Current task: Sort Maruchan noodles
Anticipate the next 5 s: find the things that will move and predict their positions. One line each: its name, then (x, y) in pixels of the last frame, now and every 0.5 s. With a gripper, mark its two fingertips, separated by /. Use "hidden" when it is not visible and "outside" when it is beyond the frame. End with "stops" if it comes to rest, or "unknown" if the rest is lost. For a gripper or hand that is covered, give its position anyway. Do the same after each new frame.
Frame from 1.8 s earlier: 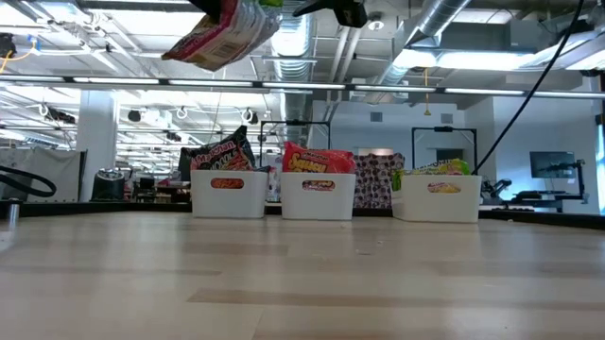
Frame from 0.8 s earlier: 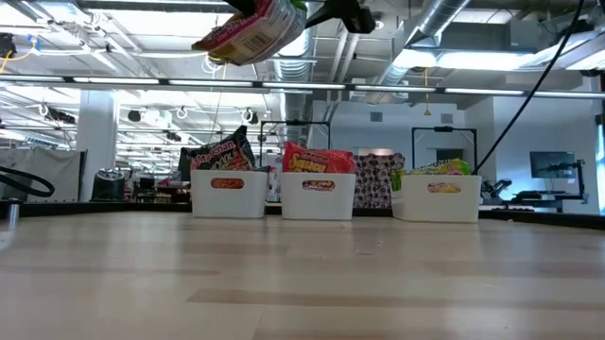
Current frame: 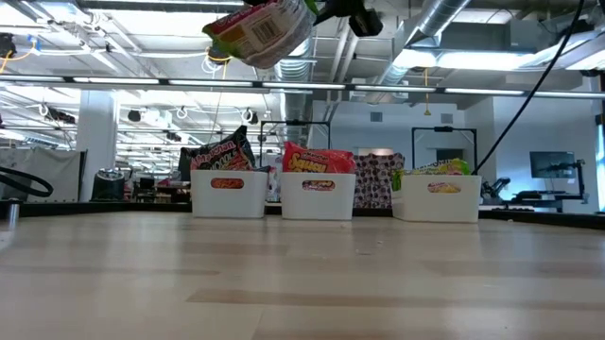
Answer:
green and pink noodle packet: (264, 29) (265, 34) (306, 59) (347, 84) (382, 104) (413, 121) (427, 132) (431, 151) (431, 166) stops
robot's left gripper: (276, 8)/(276, 8) (276, 10)/(276, 11) (273, 32)/(272, 29) (261, 30)/(260, 25) (248, 42)/(251, 39) (241, 60)/(245, 59) (237, 67)/(242, 66) (233, 71)/(239, 70) (229, 75)/(235, 75) stops
robot's right gripper: (296, 13)/(306, 27) (300, 18)/(300, 19) (310, 23)/(310, 23) (349, 46)/(350, 46) (377, 71)/(377, 71) (403, 86)/(403, 86) (423, 103)/(423, 103) (426, 117)/(426, 117) (427, 143)/(427, 143) (437, 130)/(441, 132) (461, 131)/(468, 137)

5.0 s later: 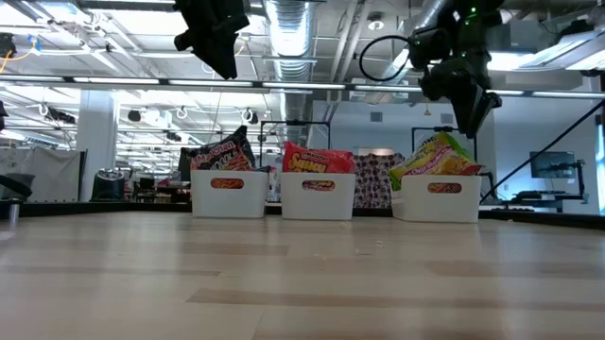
robot's left gripper: (228, 77)/(234, 77) (229, 77)/(235, 77) (229, 77)/(235, 77) (229, 77)/(235, 77) (229, 77)/(235, 77) (231, 72)/(237, 68) (220, 36)/(224, 27) (191, 25)/(188, 13) (162, 75)/(157, 65) (153, 92)/(146, 83) (154, 97)/(148, 86)
robot's right gripper: (461, 131)/(468, 137) (453, 153)/(462, 157) (450, 168)/(461, 171) (454, 168)/(465, 171) (483, 164)/(493, 165) (467, 137)/(477, 141) (415, 63)/(418, 76) outside outside outside outside

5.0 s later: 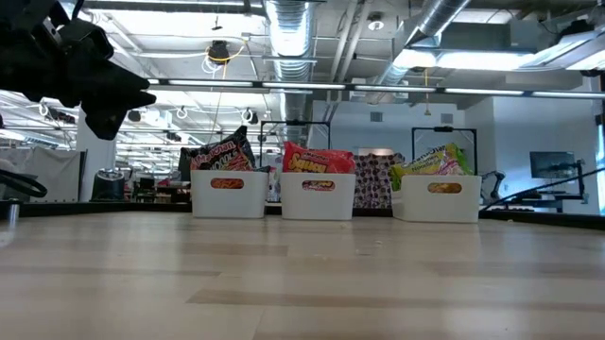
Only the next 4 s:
robot's right gripper: outside outside (487, 32)/(474, 50) (490, 68)/(476, 84) stops

